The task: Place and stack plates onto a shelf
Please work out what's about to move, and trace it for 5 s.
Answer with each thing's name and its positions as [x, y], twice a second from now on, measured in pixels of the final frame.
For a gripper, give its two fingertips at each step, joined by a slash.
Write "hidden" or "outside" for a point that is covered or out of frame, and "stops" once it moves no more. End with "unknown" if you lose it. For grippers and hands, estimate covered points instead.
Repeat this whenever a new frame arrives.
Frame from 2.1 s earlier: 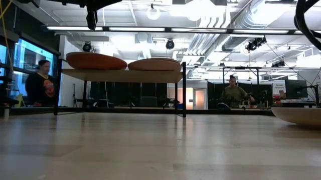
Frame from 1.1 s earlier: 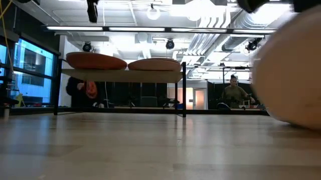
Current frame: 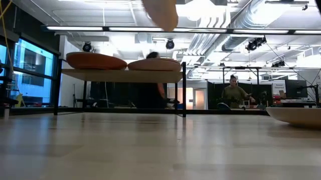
peach plate: [160, 9] [157, 49] [156, 51] [157, 51] [157, 52] [157, 53] [156, 56] [155, 59] stops
robot's right gripper: outside [165, 42]/[165, 42] [164, 45]/[164, 45] [164, 45]/[164, 45] [168, 53]/[168, 53] [168, 53]/[167, 53] [170, 49]/[169, 48] [184, 37]/[183, 40] [212, 29]/[212, 34] [214, 1]/[214, 10] [215, 1]/[214, 10]

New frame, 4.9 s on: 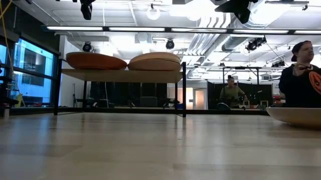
white plate: [304, 116] [304, 116] [304, 116] [304, 116] [304, 116] [304, 116] [304, 116] [300, 116] [281, 65] [156, 3] [111, 25]
robot's right gripper: [215, 1]/[214, 10] [215, 2]/[215, 6] [225, 13]/[225, 14] [266, 65]/[264, 68] [296, 93]/[288, 97] [284, 96]/[277, 98] [289, 110]/[282, 112] [290, 115]/[289, 115] [274, 78]/[274, 78] [166, 17]/[166, 17] [132, 35]/[132, 35]

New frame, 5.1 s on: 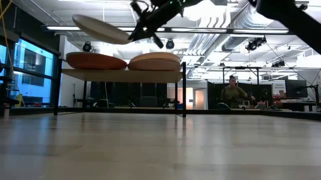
white plate: [102, 30] [98, 46] [97, 55] stops
robot's right gripper: [129, 40]/[129, 40] [127, 52]/[127, 52] [122, 45]/[127, 53] [122, 37]/[126, 45] [153, 24]/[155, 31] outside/[185, 9] outside outside outside outside outside

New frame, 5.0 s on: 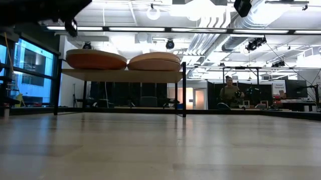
robot's left gripper: outside [86, 18]/[86, 18] [86, 20]/[86, 20] [86, 21]/[86, 21] [85, 25]/[85, 25] [82, 25]/[82, 25] [81, 40]/[81, 40] stops
robot's right gripper: outside outside [236, 11]/[236, 11] [251, 21]/[251, 21] [255, 22]/[255, 22] [253, 45]/[253, 45] [255, 51]/[255, 51] stops

